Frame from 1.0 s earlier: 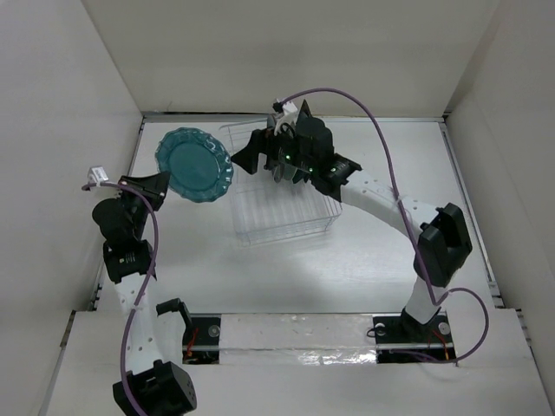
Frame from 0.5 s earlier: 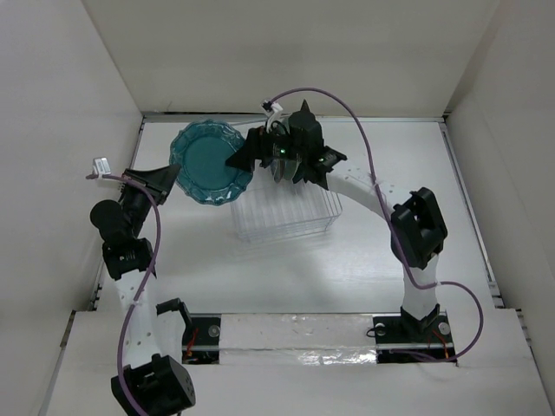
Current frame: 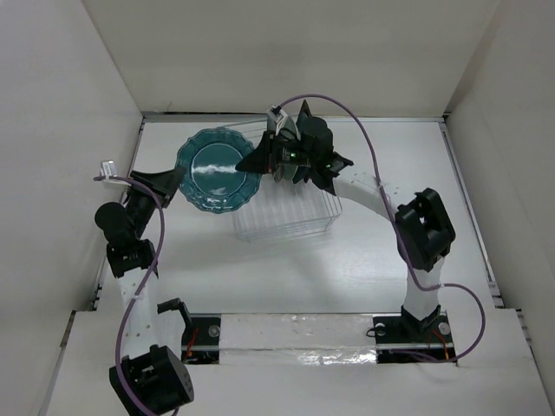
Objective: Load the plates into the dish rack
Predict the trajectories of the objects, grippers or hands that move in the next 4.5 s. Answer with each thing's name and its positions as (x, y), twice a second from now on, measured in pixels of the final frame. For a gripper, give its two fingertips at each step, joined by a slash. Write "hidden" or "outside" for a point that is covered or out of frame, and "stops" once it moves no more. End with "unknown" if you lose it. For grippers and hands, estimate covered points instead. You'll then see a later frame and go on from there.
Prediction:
teal scalloped plate: (219, 170) (251, 154) (264, 131) hidden (263, 142) (261, 141) (260, 152) stops
robot's left gripper: (180, 170)/(182, 166) (167, 165)/(183, 158) (209, 176)/(213, 176) (217, 180)/(220, 181) (214, 182)/(225, 183) (211, 181)/(225, 182) (209, 180)/(224, 181) (203, 179)/(219, 179) (195, 177)/(214, 177) (190, 176)/(209, 175)
robot's right gripper: (236, 165)/(237, 165) (264, 153)/(267, 152) (276, 127)/(280, 126) (270, 133)/(274, 132) (268, 140)/(272, 139) (266, 141)/(270, 140) (256, 155)/(267, 153) (241, 148)/(269, 142) (282, 161)/(311, 154) (359, 168)/(373, 169)

